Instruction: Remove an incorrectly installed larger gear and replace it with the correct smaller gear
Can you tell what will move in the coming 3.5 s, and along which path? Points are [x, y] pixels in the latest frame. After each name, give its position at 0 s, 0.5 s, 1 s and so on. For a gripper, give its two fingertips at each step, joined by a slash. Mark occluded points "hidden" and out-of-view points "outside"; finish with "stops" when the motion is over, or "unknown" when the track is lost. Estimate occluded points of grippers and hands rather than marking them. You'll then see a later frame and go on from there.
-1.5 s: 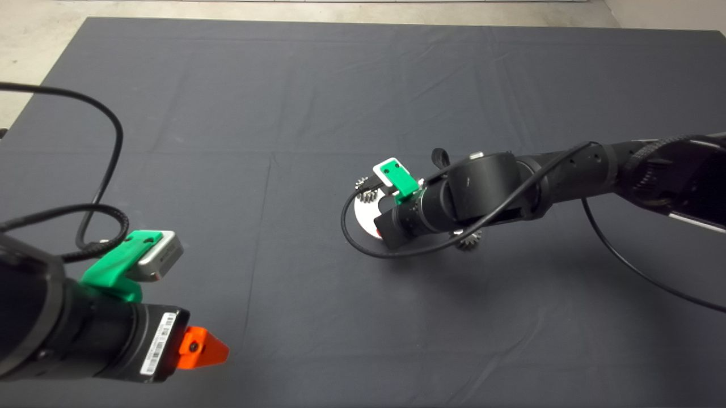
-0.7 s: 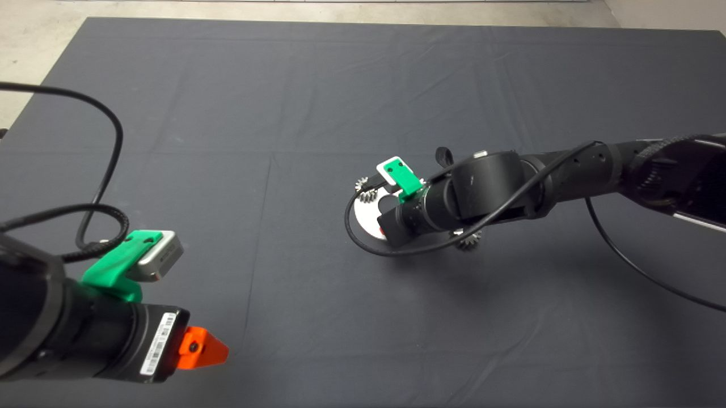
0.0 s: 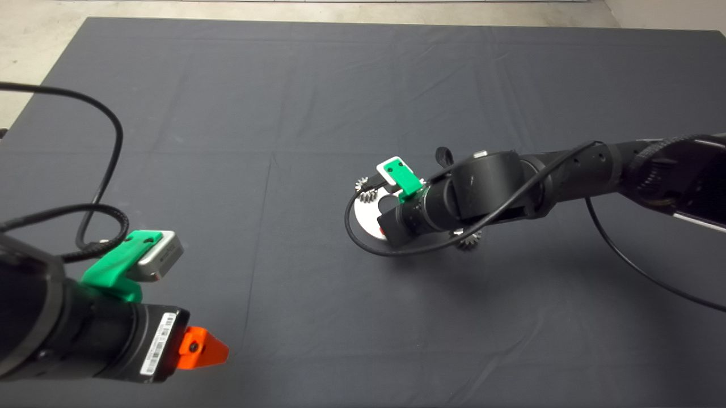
robot's right gripper: [386, 227]/[402, 218] [388, 225]/[404, 216] [388, 225]/[404, 216] [387, 226]/[403, 217] [387, 229]/[403, 220] [387, 229]/[404, 219] [387, 229]/[406, 217] [434, 196]/[461, 181]

